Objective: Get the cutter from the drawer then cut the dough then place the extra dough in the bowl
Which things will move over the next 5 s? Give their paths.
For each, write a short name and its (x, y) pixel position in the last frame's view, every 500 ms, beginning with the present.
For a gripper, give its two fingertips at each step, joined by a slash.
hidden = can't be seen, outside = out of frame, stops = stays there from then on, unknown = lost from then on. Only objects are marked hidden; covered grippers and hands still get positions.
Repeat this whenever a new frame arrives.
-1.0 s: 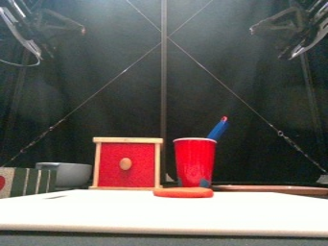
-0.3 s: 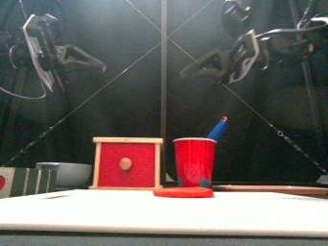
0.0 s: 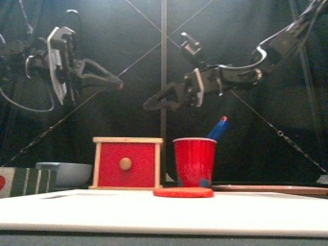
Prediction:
red drawer with wooden knob: (127, 165) (127, 165) (127, 165) (127, 165) (127, 165) (127, 165) (126, 165) (124, 165) (123, 165) (121, 164) (119, 165)
left gripper: (121, 86)/(122, 83) (135, 122)/(140, 113) (111, 160)/(131, 136) (114, 177)/(136, 152) (122, 178)/(140, 155) (125, 174)/(134, 162) (124, 174)/(133, 163) (123, 174)/(133, 162) (121, 174)/(131, 162) (119, 175)/(131, 162) (118, 176)/(130, 163)
right gripper: (144, 107)/(144, 105) (113, 132)/(114, 130) (112, 140)/(113, 138) stops

